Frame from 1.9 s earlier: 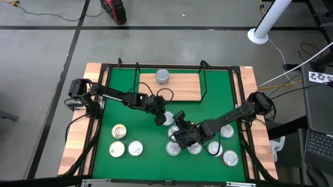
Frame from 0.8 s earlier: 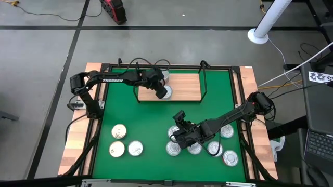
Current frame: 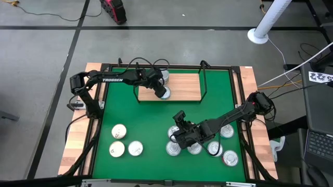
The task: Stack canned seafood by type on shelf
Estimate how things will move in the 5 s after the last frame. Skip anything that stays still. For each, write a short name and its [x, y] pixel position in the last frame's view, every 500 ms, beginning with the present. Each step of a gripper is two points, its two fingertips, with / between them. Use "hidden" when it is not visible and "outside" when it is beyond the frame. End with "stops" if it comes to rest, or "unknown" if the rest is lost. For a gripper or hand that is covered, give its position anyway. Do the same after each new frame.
silver can with pink label: [174, 133] [174, 133] [174, 133] [174, 133] [174, 133] [174, 133] [174, 132] [174, 128] [175, 125] [175, 123] [175, 122]
robot's left gripper: [160, 84]/[161, 86] [161, 83]/[162, 85] [165, 106]/[165, 109] [172, 135]/[171, 138] [171, 140]/[170, 143] [171, 137]/[170, 140] [171, 136]/[169, 138] [171, 134]/[171, 134] [173, 130]/[173, 130] [175, 126]/[175, 126] [175, 127]/[175, 127]
robot's right gripper: [177, 125]/[173, 118] [181, 123]/[177, 116] [187, 121]/[184, 114] [195, 128]/[193, 119] [191, 139]/[188, 130] [185, 139]/[182, 130] [183, 139]/[181, 130] [183, 140]/[180, 130] [181, 136]/[179, 127] [180, 133]/[178, 125] [179, 129]/[178, 121]

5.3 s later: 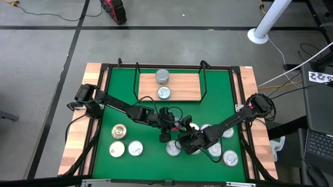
silver can with pink label: [175, 124] [175, 125] [175, 125] [176, 118] [178, 99] [178, 89] [177, 83] [176, 82] stops
robot's left gripper: [176, 127]/[176, 127] [177, 128]/[177, 128] [177, 128]/[177, 128] [172, 119]/[171, 125] [161, 111]/[161, 118] [160, 111]/[160, 117] stops
robot's right gripper: [179, 130]/[178, 122] [179, 129]/[178, 123] [179, 129]/[178, 125] [179, 121]/[178, 117] [181, 103]/[180, 99] [183, 91]/[182, 87] [180, 86]/[180, 81] [179, 87]/[178, 81] [178, 87]/[178, 79] [180, 84]/[180, 76] [182, 83]/[182, 76]

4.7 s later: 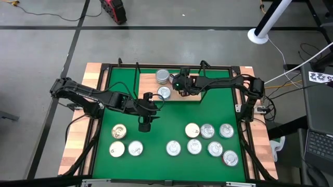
gold-lidded can with purple label: [119, 131] [119, 131] [119, 131] [119, 131] [119, 131] [119, 131] [119, 131] [122, 128] [135, 128] [146, 126] [152, 126]
robot's left gripper: [160, 111]/[160, 118] [157, 118]/[157, 124] [138, 129]/[140, 135] [126, 134]/[129, 138] [125, 133]/[129, 137] [123, 132]/[127, 135] [123, 133]/[125, 135] [127, 133]/[127, 133] [141, 135]/[141, 135] [155, 135]/[155, 135] [157, 134]/[157, 134]
robot's right gripper: [181, 81]/[181, 74] [183, 85]/[183, 78] [183, 92]/[183, 85] [176, 113]/[175, 106] [173, 120]/[172, 113] [173, 120]/[172, 112] [173, 120]/[172, 112] [169, 129]/[167, 121] [168, 130]/[166, 122] [169, 135]/[165, 127] [166, 135]/[163, 128]

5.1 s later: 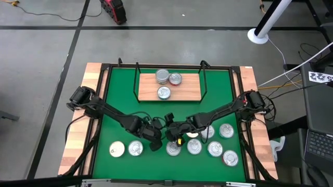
gold-lidded can with purple label: [153, 126] [158, 129] [160, 131] [160, 131] [160, 131] [160, 133] [160, 136] [160, 136] [160, 133] [160, 129] [161, 128]
robot's left gripper: [158, 135]/[158, 135] [160, 135]/[160, 135] [161, 135]/[161, 135] [161, 135]/[161, 135] [161, 135]/[161, 135] [161, 135]/[161, 135] [158, 143]/[158, 146] [159, 140]/[158, 145] [159, 138]/[159, 140] [160, 135]/[160, 135] [162, 132]/[162, 132]

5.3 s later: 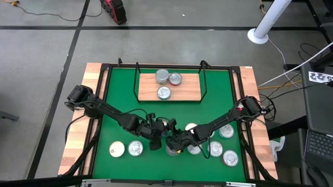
gold-lidded can with purple label: [162, 128] [163, 130] [163, 130] [157, 120] [151, 105] [148, 95] [148, 94] [148, 94] [149, 92] stops
robot's left gripper: [163, 132]/[163, 132] [164, 133]/[164, 133] [164, 132]/[164, 134] [154, 122]/[154, 127] [149, 119]/[149, 124] stops
robot's right gripper: [166, 136]/[163, 127] [165, 134]/[163, 127] [165, 134]/[163, 128] [159, 126]/[158, 120] [151, 107]/[150, 101] [150, 96]/[149, 90] [150, 97]/[149, 91] [151, 95]/[150, 90] stops

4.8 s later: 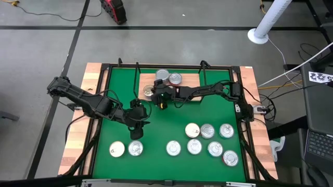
gold-lidded pull-tab can: [117, 149] [117, 149] [117, 149] [117, 149] [117, 149] [117, 148] [116, 146] [118, 142] [122, 137] [132, 131] [142, 127]
robot's left gripper: [149, 118]/[150, 123] [149, 118]/[150, 123] [143, 129]/[144, 134] [122, 158]/[123, 162] [119, 157]/[120, 161] [122, 153]/[124, 157] [121, 151]/[123, 155] [118, 148]/[118, 148] [123, 144]/[123, 144] [134, 136]/[134, 136] [146, 133]/[146, 133]
robot's right gripper: [153, 98]/[151, 88] [154, 98]/[152, 88] [154, 105]/[151, 96] [154, 120]/[150, 111] [154, 121]/[150, 112] [154, 121]/[150, 112] [154, 122]/[150, 114] [154, 126]/[149, 117] [154, 132]/[149, 124] stops

